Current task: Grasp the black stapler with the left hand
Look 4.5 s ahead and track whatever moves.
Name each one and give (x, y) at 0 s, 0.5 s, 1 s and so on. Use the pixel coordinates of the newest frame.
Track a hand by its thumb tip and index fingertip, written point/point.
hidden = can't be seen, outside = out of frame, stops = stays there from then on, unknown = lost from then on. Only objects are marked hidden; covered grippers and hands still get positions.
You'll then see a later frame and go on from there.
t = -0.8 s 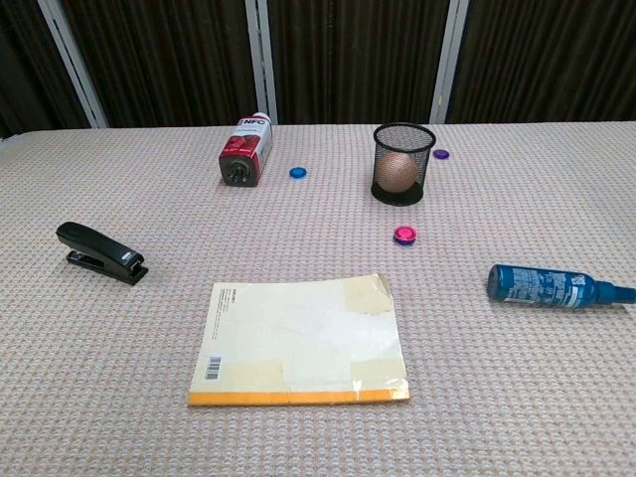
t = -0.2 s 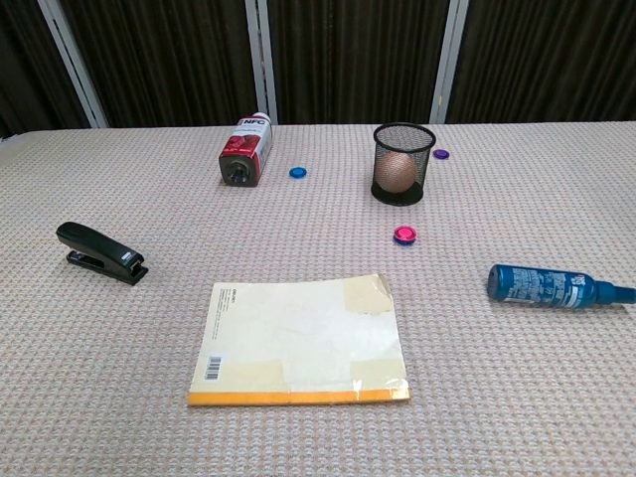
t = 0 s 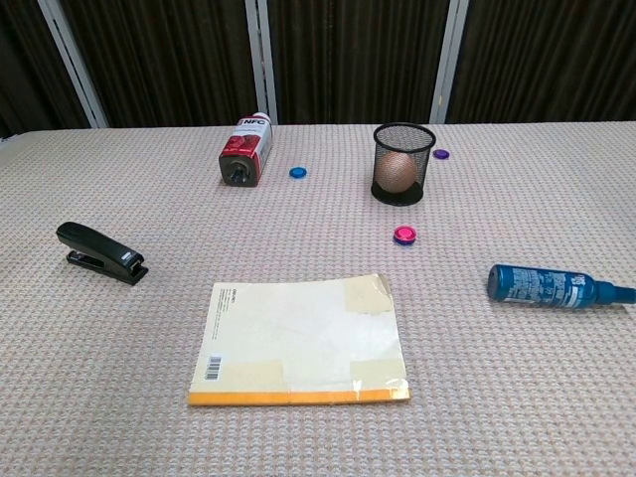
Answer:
black stapler: (103, 253) (103, 253) (103, 253) (107, 249) (170, 234) (272, 259) (318, 298) (299, 316) (296, 322) (296, 322)
left robot hand: outside (25, 261)/(75, 191) (71, 261)/(103, 221) (92, 256)/(102, 230) (156, 241)/(162, 215) (256, 266)/(264, 237) (301, 304)/(311, 273) (285, 320)/(320, 273) (258, 304)/(328, 196) outside

